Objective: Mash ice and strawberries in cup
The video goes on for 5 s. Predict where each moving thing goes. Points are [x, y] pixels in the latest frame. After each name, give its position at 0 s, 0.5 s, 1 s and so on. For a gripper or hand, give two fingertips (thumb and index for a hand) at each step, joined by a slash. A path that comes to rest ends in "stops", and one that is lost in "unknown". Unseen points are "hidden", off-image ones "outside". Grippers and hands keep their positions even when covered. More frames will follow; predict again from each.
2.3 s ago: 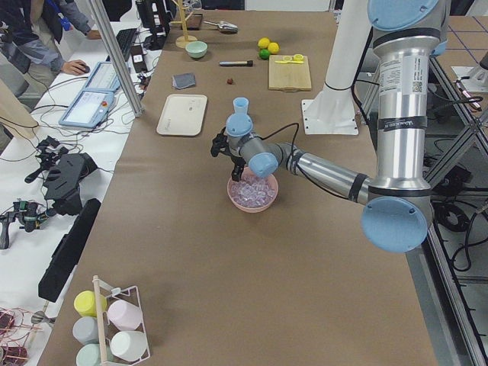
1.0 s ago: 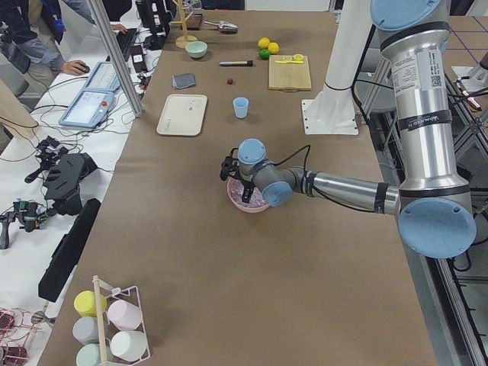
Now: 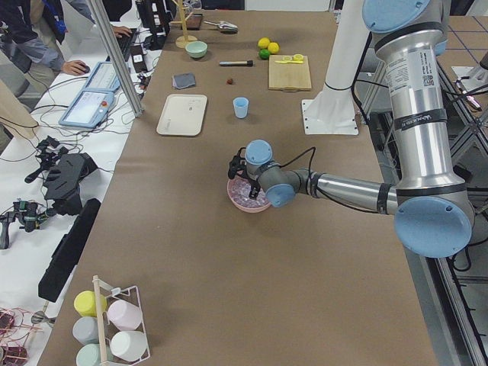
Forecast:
clear ice cube: [256, 199] [256, 199] [256, 199] [256, 199] [256, 199] [256, 199] [256, 198] [255, 196] [254, 193] [241, 164] [231, 136]
hand on the right: [121, 35]/[131, 34] [117, 31]/[125, 29] [110, 31]/[118, 29] [97, 42]/[105, 41] [91, 46]/[101, 45] stops
robot's left gripper: [254, 197]/[259, 182] [258, 198]/[263, 185] [258, 198]/[262, 187] [259, 196]/[261, 188] [258, 195]/[261, 188] [259, 196]/[261, 189] [259, 197]/[261, 191] [260, 194]/[261, 190] [258, 188]/[260, 183] [243, 165]/[244, 160] [234, 133]/[234, 128]

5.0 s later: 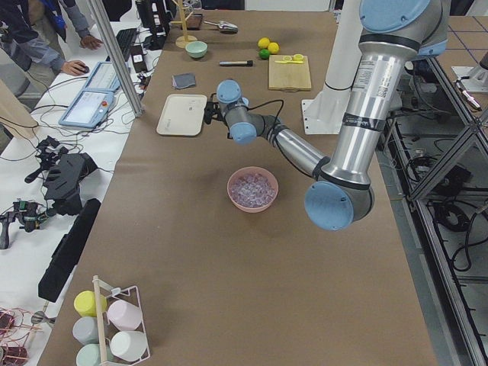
clear ice cube: [230, 138] [238, 117] [243, 102] [241, 102] hidden hidden hidden hidden hidden hidden hidden
hand on the left: [82, 64]/[88, 69] [81, 65]/[87, 70] [64, 64]/[68, 70] [19, 62]/[17, 69] outside outside outside [58, 2]/[66, 3] outside outside [25, 65]/[27, 74]
hand on the right: [91, 46]/[101, 45] [91, 46]/[101, 45] [89, 44]/[97, 45] [82, 37]/[88, 43] outside outside outside outside outside outside outside
robot's left gripper: [233, 135]/[234, 131] [240, 111]/[240, 107] [242, 103]/[242, 99] [240, 102]/[239, 98] [239, 101]/[239, 98] [239, 103]/[239, 96] [239, 104]/[238, 90] [233, 120]/[233, 104] [220, 150]/[223, 131] [209, 192]/[214, 170] [201, 227]/[207, 201]

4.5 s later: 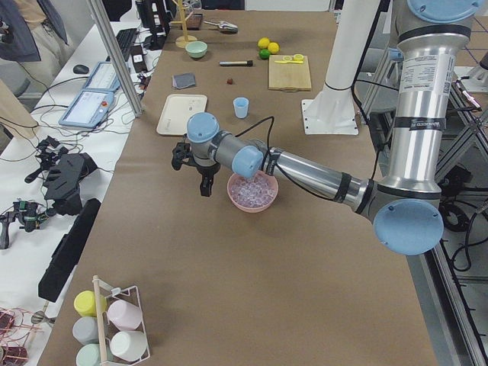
hand on the left: outside [25, 65]/[27, 74] [34, 61]/[35, 68] [36, 63]/[38, 69] [39, 64]/[41, 70] [43, 63]/[46, 69] [54, 51]/[58, 58] [63, 42]/[67, 49] outside outside outside
robot's left gripper: [208, 194]/[213, 172] [201, 229]/[207, 203] [200, 260]/[205, 233] [197, 271]/[202, 242] [184, 259]/[190, 231] [181, 255]/[187, 228] [182, 257]/[188, 229] [184, 265]/[189, 237] stops
robot's right gripper: outside outside outside outside outside outside outside outside outside outside [225, 17]/[227, 12]

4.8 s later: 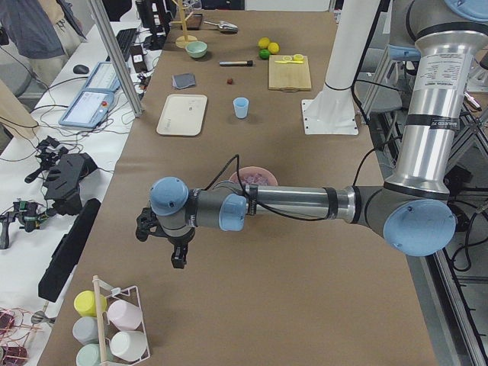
hand on the left: outside outside outside [52, 50]/[54, 57] [39, 61]/[39, 67] [43, 60]/[42, 66] [42, 60]/[42, 66] [41, 60]/[41, 66] [43, 60]/[44, 66] [50, 62]/[50, 67] [51, 63]/[53, 69]
robot's right gripper: [228, 7]/[230, 2] [222, 31]/[225, 26] [221, 54]/[222, 48] [224, 70]/[224, 63] [228, 82]/[227, 73] [229, 84]/[228, 77] [228, 85]/[228, 82] [224, 79]/[224, 76] [227, 76]/[226, 74] [234, 88]/[233, 85] [233, 97]/[233, 94]

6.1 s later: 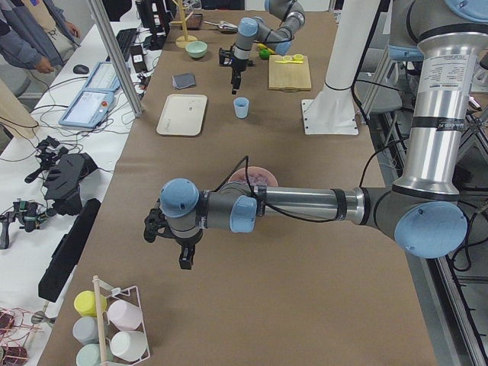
steel muddler with black tip: [236, 63] [236, 63] [236, 63] [236, 63] [236, 63] [236, 63] [236, 63] [235, 61] [229, 52] [222, 43] [223, 53]
hand on the left: [50, 66]/[53, 71] [50, 65]/[53, 71] [60, 65]/[65, 70] [73, 64]/[79, 69] [78, 64]/[84, 68] [79, 64]/[86, 68] [76, 62]/[82, 67] [68, 59]/[72, 65] [73, 61]/[79, 66] [78, 62]/[85, 67] [79, 62]/[85, 67]
hand on the right: [72, 32]/[78, 37] [71, 33]/[76, 38] [62, 32]/[67, 38] [51, 32]/[57, 37] [48, 31]/[53, 36] [49, 31]/[54, 36] [50, 31]/[54, 36] stops
robot's left gripper: [190, 263]/[195, 235] [190, 262]/[195, 235] [192, 260]/[197, 233] [193, 256]/[199, 229] [195, 254]/[201, 227] stops
robot's right gripper: [233, 95]/[232, 86] [224, 77]/[224, 67] [212, 60]/[212, 52] [213, 59]/[213, 51] [219, 65]/[218, 57] [223, 66]/[222, 60] [226, 67]/[226, 63] [227, 67]/[226, 64] [220, 59]/[220, 57] [211, 45]/[210, 42] [212, 51]/[211, 49]

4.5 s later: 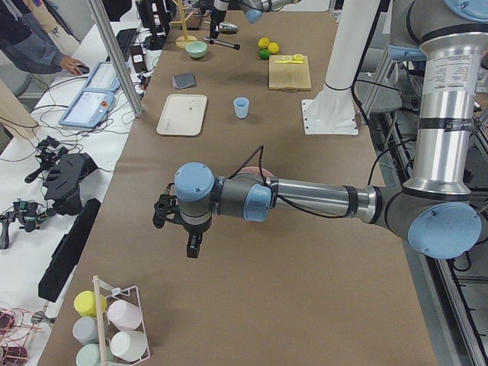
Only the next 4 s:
steel muddler with black tip: [222, 43] [223, 53] [228, 68] [229, 69] [225, 72] [226, 77] [229, 83] [232, 89] [231, 89]
hand on the left: [79, 63]/[85, 67] [79, 62]/[85, 67] [78, 62]/[85, 66] [78, 62]/[85, 66] [80, 62]/[86, 67] [75, 63]/[82, 69] [69, 66]/[75, 71] [63, 68]/[68, 74] [61, 69]/[66, 75]
hand on the right: [53, 31]/[58, 37] [53, 31]/[58, 37] [53, 31]/[58, 37] [53, 31]/[58, 37] [53, 31]/[58, 37] [59, 33]/[65, 37] [67, 35]/[74, 38] [76, 37]/[84, 39] [79, 37]/[87, 39]
robot's right gripper: [211, 45]/[210, 42] [212, 52]/[211, 49] [218, 66]/[216, 64] [220, 64]/[217, 63] [217, 64]/[214, 63] [216, 70]/[213, 69] [219, 79]/[216, 78] [223, 85]/[221, 84] [224, 86]/[221, 85]

